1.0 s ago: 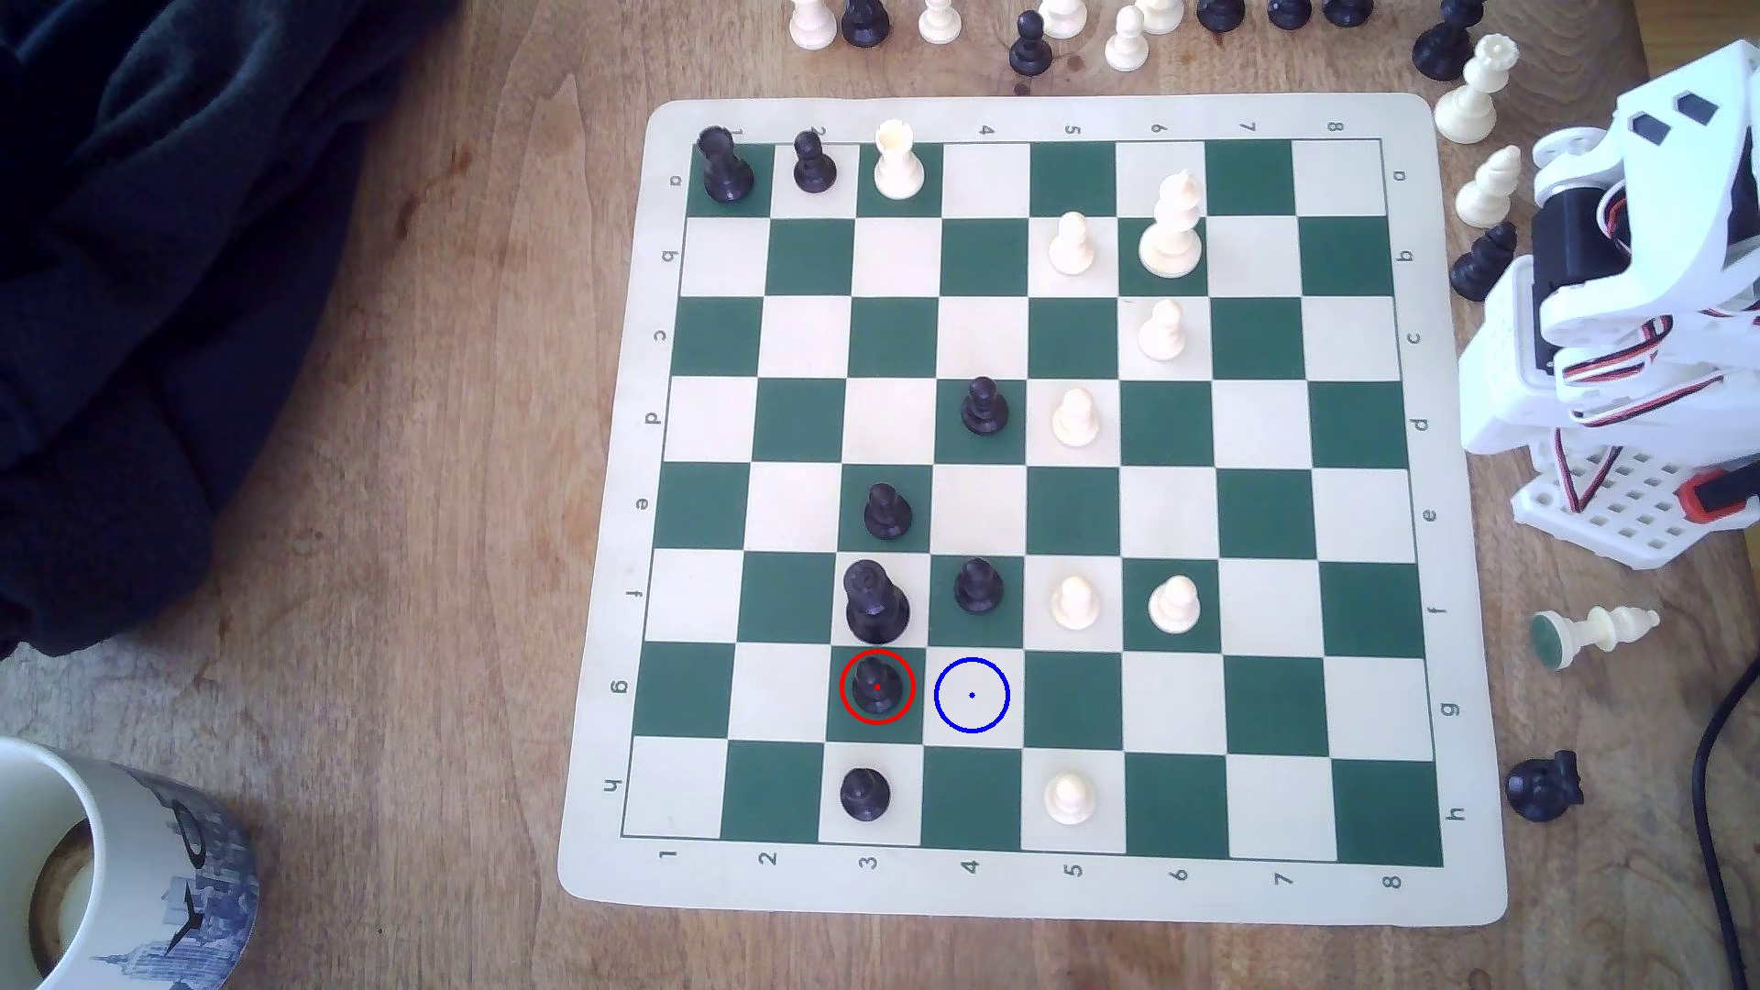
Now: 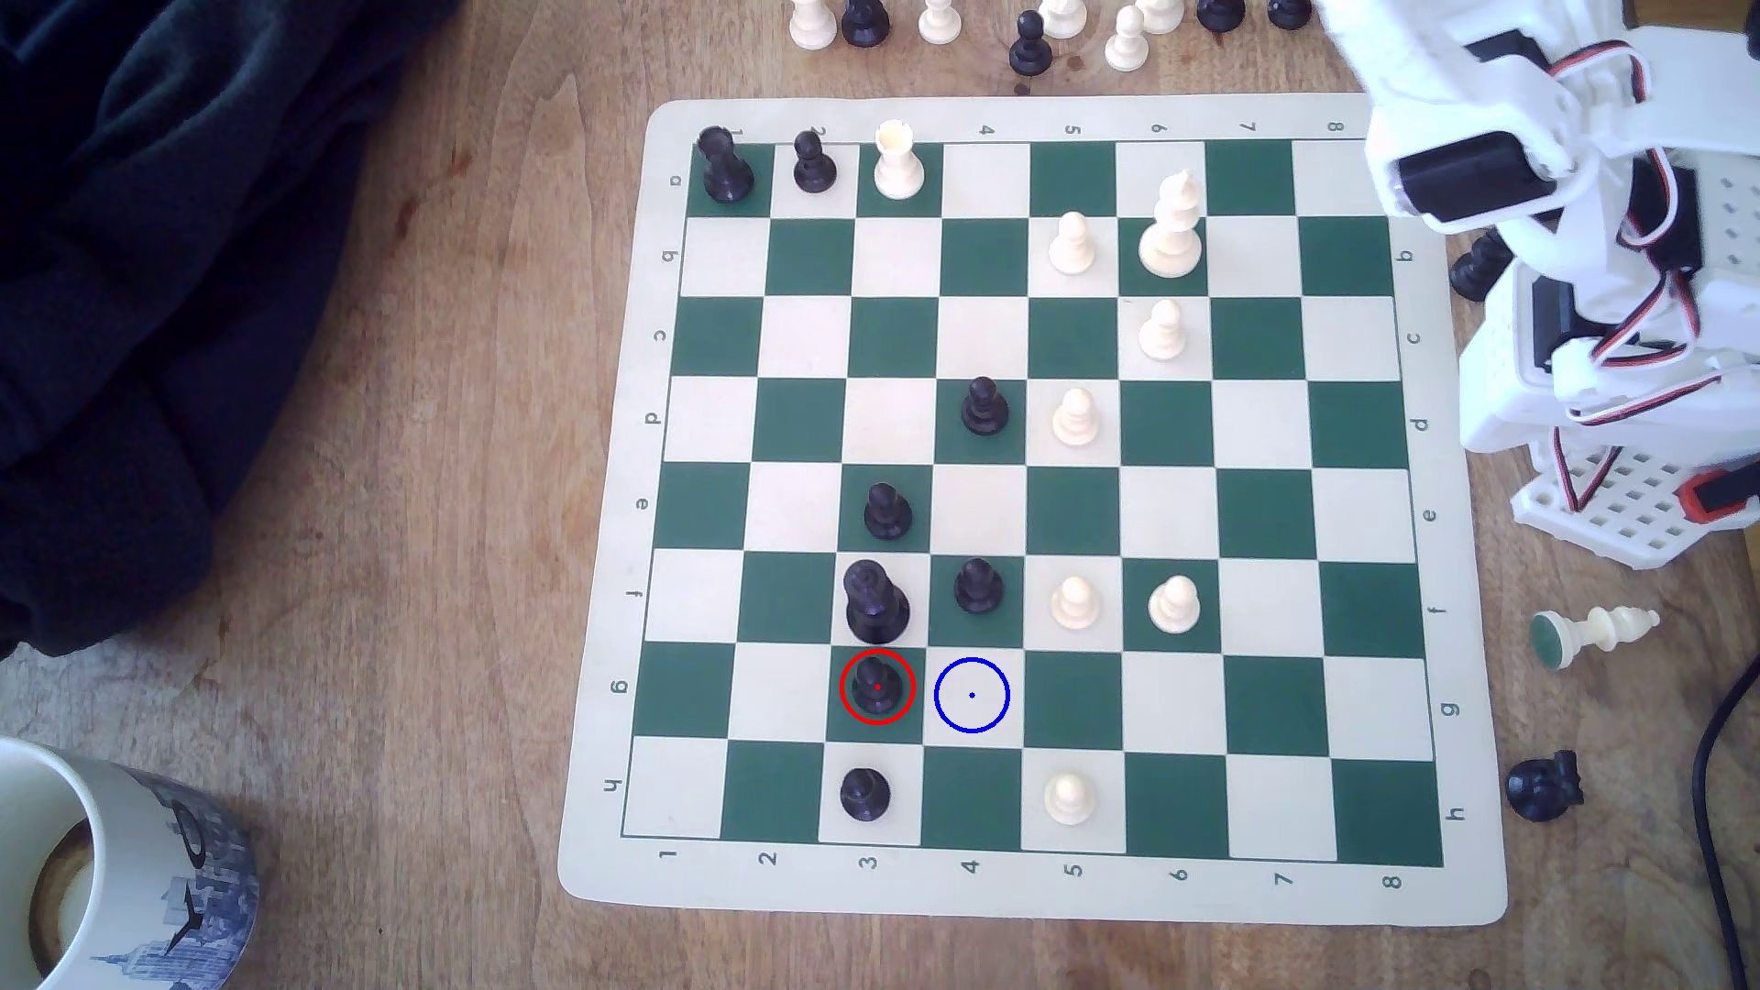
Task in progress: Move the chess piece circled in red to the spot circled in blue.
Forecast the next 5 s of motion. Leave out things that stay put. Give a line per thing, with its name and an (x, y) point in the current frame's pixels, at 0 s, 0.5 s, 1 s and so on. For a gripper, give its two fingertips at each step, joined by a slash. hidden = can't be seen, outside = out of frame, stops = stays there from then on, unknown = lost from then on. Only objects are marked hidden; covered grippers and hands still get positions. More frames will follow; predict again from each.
gripper: outside (1091, 113)/(1093, 109) (1040, 434)/(1039, 433) (974, 584)/(972, 584) (951, 631)/(922, 632) (930, 663)/(886, 666) (927, 677)/(884, 681) (936, 676)/(890, 680) (919, 681)/(872, 685) (904, 685)/(857, 691) (905, 685)/(880, 688)

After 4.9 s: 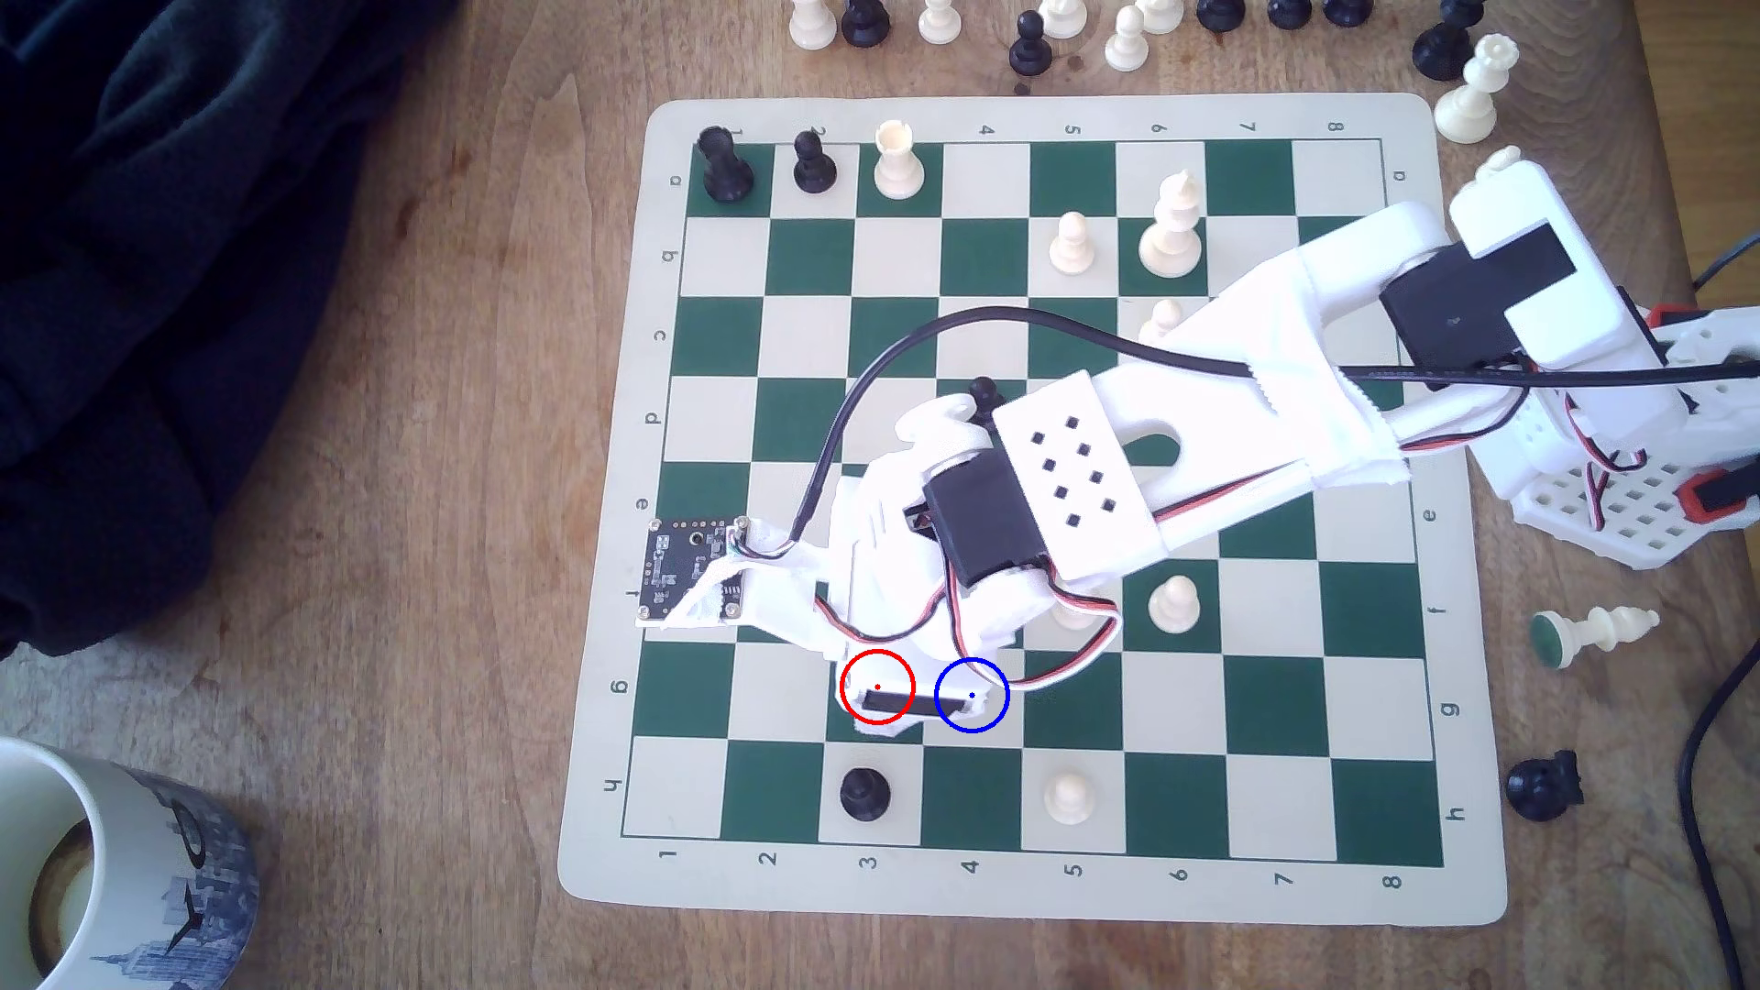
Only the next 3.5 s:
gripper: (905, 685)/(874, 689) (905, 685)/(885, 687) (914, 709)/(894, 711) (966, 685)/(946, 688) (988, 695)/(968, 699) (988, 695)/(968, 699) (998, 695)/(978, 699) (1001, 695)/(932, 708)

